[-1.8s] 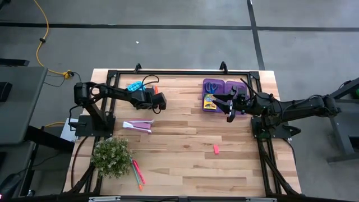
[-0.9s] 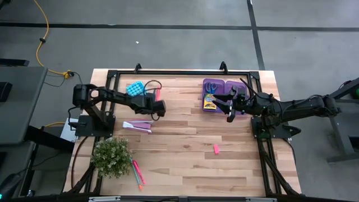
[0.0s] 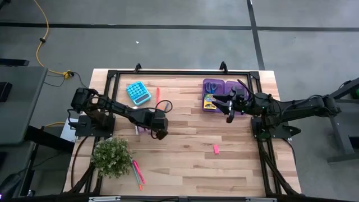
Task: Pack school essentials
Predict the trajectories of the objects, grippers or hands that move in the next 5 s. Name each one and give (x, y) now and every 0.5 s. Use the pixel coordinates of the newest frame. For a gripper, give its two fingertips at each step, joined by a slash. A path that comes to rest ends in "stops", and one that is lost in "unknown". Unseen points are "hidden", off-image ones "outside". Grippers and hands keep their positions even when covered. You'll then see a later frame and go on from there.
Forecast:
blue pen: (163, 112) (166, 115) hidden (167, 117) (167, 117) (168, 108) (169, 99) (164, 106) (167, 107) (175, 109) (178, 110)
robot's left gripper: (158, 125)/(158, 125) (163, 130)/(163, 130) (166, 116)/(168, 118) (165, 114)/(169, 117) (166, 116)/(168, 118) (166, 115)/(166, 115) (169, 101)/(169, 101) (164, 107)/(164, 107) (167, 107)/(167, 107) (178, 110)/(178, 110) (179, 110)/(179, 110)
robot's right gripper: (211, 102)/(212, 97) (211, 102)/(212, 97) (212, 101)/(213, 96) (211, 101)/(213, 96) (211, 101)/(213, 96) (211, 101)/(213, 96) (211, 101)/(212, 96) (211, 102)/(212, 97) (204, 105)/(204, 100) (181, 108)/(181, 102) (177, 107)/(177, 102)

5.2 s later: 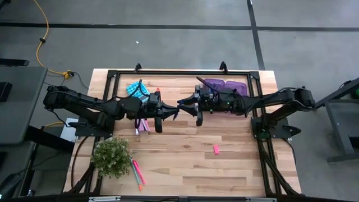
blue pen: (178, 110) (191, 110) (203, 109) (211, 106) (212, 99) (213, 91) stops
robot's left gripper: (179, 110)/(179, 110) (178, 107)/(178, 110) (154, 99)/(155, 106) (145, 96)/(146, 101) (146, 99)/(146, 100) stops
robot's right gripper: (177, 106)/(177, 103) (177, 105)/(177, 104) (196, 105)/(196, 105) (212, 104)/(212, 104) (211, 103)/(211, 103) (214, 82)/(215, 82) (217, 86)/(217, 86) (217, 91)/(217, 91) (218, 93)/(218, 93) stops

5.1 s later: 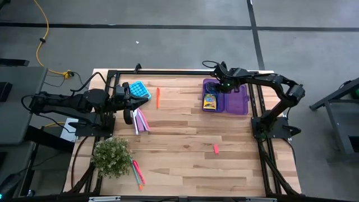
robot's right gripper: (216, 92)/(221, 92) (213, 95)/(217, 93) (213, 106)/(213, 101) (214, 105)/(213, 100) (209, 117)/(209, 113) (213, 149)/(217, 147) (213, 152)/(218, 151) (213, 150)/(218, 149) stops

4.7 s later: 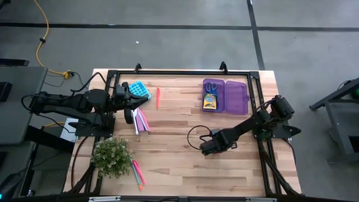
pink eraser: (216, 149) hidden hidden hidden (186, 111) (185, 109) (185, 108) hidden hidden (220, 88) (220, 89)
robot's left gripper: (148, 99)/(148, 99) (148, 99)/(148, 99) (148, 98)/(148, 98) (148, 98)/(148, 98) (148, 98)/(148, 98) (150, 102)/(150, 102) (152, 105)/(152, 105) stops
robot's right gripper: (216, 149)/(217, 149) (215, 149)/(218, 149) (215, 149)/(218, 149) (211, 143)/(213, 141) (192, 123)/(193, 121) (184, 110)/(185, 107) (184, 109)/(184, 107) (206, 94)/(208, 92) (220, 87)/(222, 87) (219, 88)/(221, 88) (219, 90)/(221, 90)

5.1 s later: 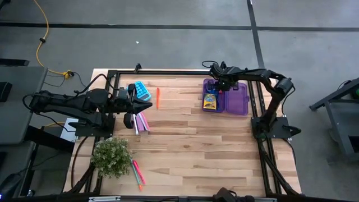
robot's left gripper: (152, 104)/(152, 104) (152, 104)/(152, 104) (152, 104)/(152, 104) (152, 104)/(152, 104) (152, 104)/(152, 104) (152, 104)/(152, 104) (152, 104)/(152, 104) (155, 102)/(155, 107) (161, 111)/(160, 121) (147, 159)/(140, 167) (140, 178)/(132, 183)
robot's right gripper: (219, 90)/(221, 90) (219, 90)/(222, 90) (216, 75)/(221, 75) (193, 96)/(195, 91) (191, 103)/(193, 96) (200, 105)/(200, 104) (205, 102)/(205, 102) (205, 103)/(205, 103) (205, 103)/(205, 103) (205, 105)/(205, 105) (205, 107)/(205, 107)

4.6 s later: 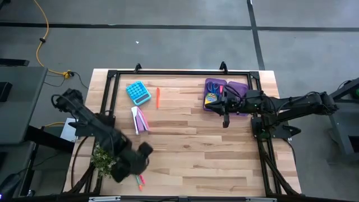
teal pencil with orange cap: (136, 175) hidden hidden hidden hidden hidden hidden hidden hidden (168, 130) (168, 115)
robot's left gripper: (143, 166)/(135, 174) (139, 181)/(131, 186) (140, 182)/(133, 187) (141, 180)/(134, 185) (141, 180)/(134, 184) (139, 182)/(138, 183) (138, 183)/(138, 183) (146, 180)/(146, 180) (162, 162)/(162, 163) (174, 117)/(174, 117) (167, 108)/(167, 108)

